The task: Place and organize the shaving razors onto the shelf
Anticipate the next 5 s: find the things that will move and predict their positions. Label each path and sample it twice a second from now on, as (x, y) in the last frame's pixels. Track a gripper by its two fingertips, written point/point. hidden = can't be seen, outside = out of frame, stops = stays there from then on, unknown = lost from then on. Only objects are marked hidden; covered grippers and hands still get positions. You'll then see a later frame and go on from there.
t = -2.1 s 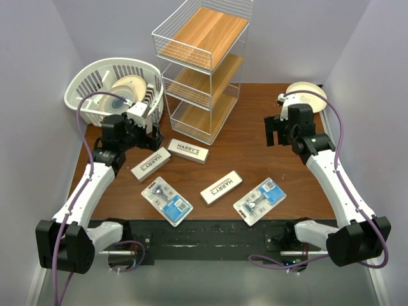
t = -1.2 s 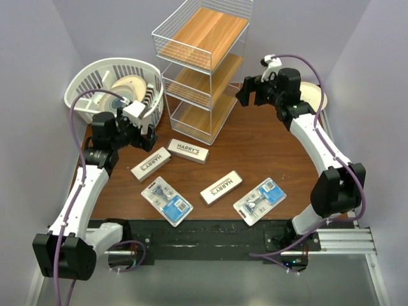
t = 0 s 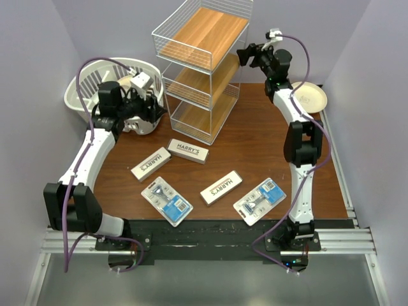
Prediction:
three-tier wire and wood shelf: (204, 71) (205, 71) (208, 70) (226, 66) (245, 65) (252, 65) stops
blue razor blister pack: (259, 201) (259, 201) (259, 201) (259, 201) (259, 201) (259, 201) (259, 201) (259, 201) (259, 198) (258, 196) (241, 171)
robot's left gripper: (156, 102)/(166, 109) (155, 95)/(166, 101) (156, 79)/(167, 82) (171, 61)/(183, 64) (193, 57)/(206, 61) (181, 72)/(198, 70) (163, 105)/(177, 108) (166, 126)/(178, 131) (160, 125)/(173, 132) (168, 128)/(179, 135) (190, 146)/(198, 153)
robot's right gripper: (237, 51)/(252, 47) (237, 52)/(240, 51) (246, 63)/(247, 62) (262, 77)/(264, 77) (285, 81)/(287, 80) (280, 79)/(299, 75) (271, 151)/(280, 136) (254, 200)/(248, 187) (261, 209)/(254, 200) (256, 196)/(253, 194) (244, 172)/(242, 169)

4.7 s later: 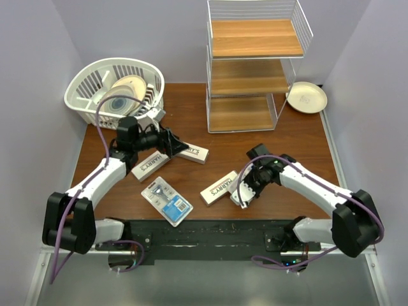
blue razor blister pack: (247, 184) (237, 162) (236, 149) (253, 154) (252, 154) (252, 153) (252, 154) (252, 155) (253, 155) (256, 145) (258, 132)
robot's left gripper: (179, 138)/(188, 145) (194, 150)/(201, 156) (195, 149)/(201, 155) (193, 147)/(200, 154) (195, 150)/(202, 154) (210, 152)/(218, 155) (205, 150)/(213, 155) (198, 149)/(207, 153) (196, 148)/(205, 152) stops
robot's right gripper: (250, 183)/(247, 181) (239, 167)/(237, 165) (238, 155)/(236, 153) (250, 153)/(248, 151) (252, 152)/(246, 141) (242, 160)/(251, 156) (243, 153)/(253, 155) (249, 155)/(256, 157) (251, 154)/(254, 155) (251, 144)/(254, 144) (257, 131)/(260, 131)

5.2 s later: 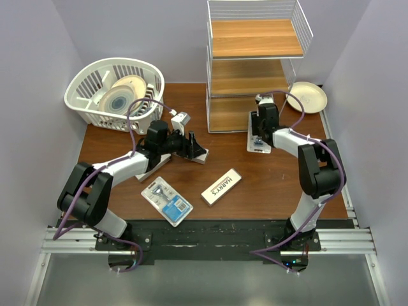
blue razor blister pack: (259, 132) (259, 133) (259, 133) (258, 122) (258, 115) stops
white Harry's box: (221, 187) (221, 187) (221, 187) (221, 187) (221, 187) (221, 187) (221, 187) (221, 187) (221, 187) (222, 187) (233, 181)
robot's left gripper: (196, 146)/(205, 151) (196, 146)/(205, 151) (194, 151)/(203, 155) (193, 150)/(203, 155) (193, 151)/(203, 155) (187, 147)/(195, 159) (167, 179)/(161, 193) (169, 193)/(164, 202) (169, 195)/(168, 197) (161, 197)/(161, 200) (168, 194)/(168, 197)
robot's right gripper: (256, 128)/(264, 127) (258, 134)/(259, 134) (258, 148)/(258, 148) (261, 134)/(261, 134) (262, 127)/(262, 127) (251, 140)/(257, 131) (246, 166)/(252, 157) (248, 167)/(254, 158) (231, 192)/(229, 170) (232, 195)/(222, 177) (238, 185)/(236, 171)

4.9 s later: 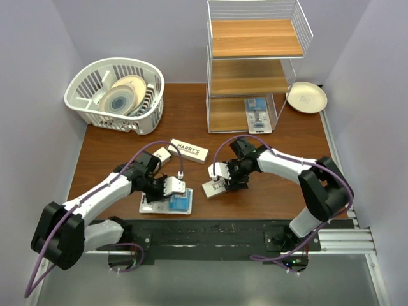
blue razor blister pack: (166, 201) (201, 176) (220, 161) (226, 166) (226, 166) (226, 166) (226, 166) (224, 160) (225, 147) (224, 137) (224, 136)
white Harry's box: (224, 185) (272, 163) (292, 166) (293, 166) (293, 166) (293, 166) hidden hidden hidden (293, 166) (293, 166)
robot's left gripper: (164, 197)/(164, 200) (197, 174)/(198, 176) (217, 160)/(219, 160) (220, 158)/(232, 158) (190, 149)/(198, 152) (140, 132)/(148, 131) (134, 140)/(142, 138) stops
robot's right gripper: (234, 188)/(230, 175) (274, 173)/(284, 165) (288, 171)/(305, 168) (272, 158)/(293, 150) (225, 162)/(240, 158) (217, 163)/(229, 164) (221, 166)/(231, 168) (222, 159)/(225, 159) (224, 145)/(226, 145) (218, 137)/(227, 135) (236, 150)/(236, 150)

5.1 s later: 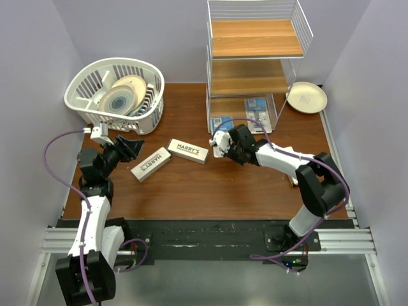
blue razor blister pack: (224, 136) (223, 136) (222, 127) (221, 114) stops
robot's left gripper: (134, 141)/(142, 140) (133, 147)/(142, 146) (133, 148)/(142, 147) (134, 148)/(142, 147) (134, 148)/(142, 146) (144, 148)/(156, 148) (140, 147)/(152, 149) (134, 149)/(146, 151) (133, 153)/(145, 155) (131, 153)/(146, 155) (133, 154)/(148, 156)
robot's right gripper: (237, 156)/(237, 156) (229, 155)/(229, 155) (225, 145)/(225, 145) (223, 129)/(223, 129) (223, 126)/(223, 126) (217, 140)/(222, 120) (237, 147)/(237, 147) (260, 138)/(260, 138) (263, 132)/(263, 132) (236, 157)/(244, 139) (199, 167)/(207, 150)

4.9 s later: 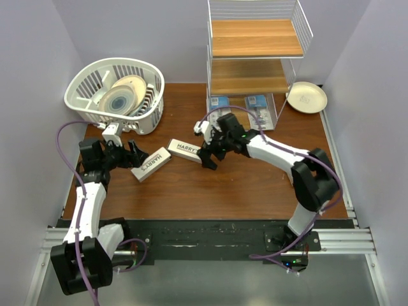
white Harry's box: (188, 151) (188, 151) (191, 154) (213, 168) (214, 168) (215, 168) (216, 168) (218, 168) (218, 168) (215, 168) (214, 167)
robot's left gripper: (132, 152)/(147, 154) (135, 154)/(150, 156) (140, 150)/(154, 153) (149, 156)/(160, 157) (172, 166)/(173, 166) (189, 173)/(189, 173) (196, 172)/(196, 172) (189, 154)/(189, 154) (199, 157)/(199, 157) (207, 167)/(207, 167) (215, 167)/(215, 167)
robot's right gripper: (203, 165)/(211, 148) (194, 157)/(203, 141) (201, 161)/(203, 150) (229, 176)/(227, 159) (238, 157)/(239, 156) (240, 164)/(240, 164) (240, 161)/(240, 161) (249, 163)/(249, 163) (240, 173)/(240, 173) (231, 160)/(231, 160) (227, 157)/(227, 157)

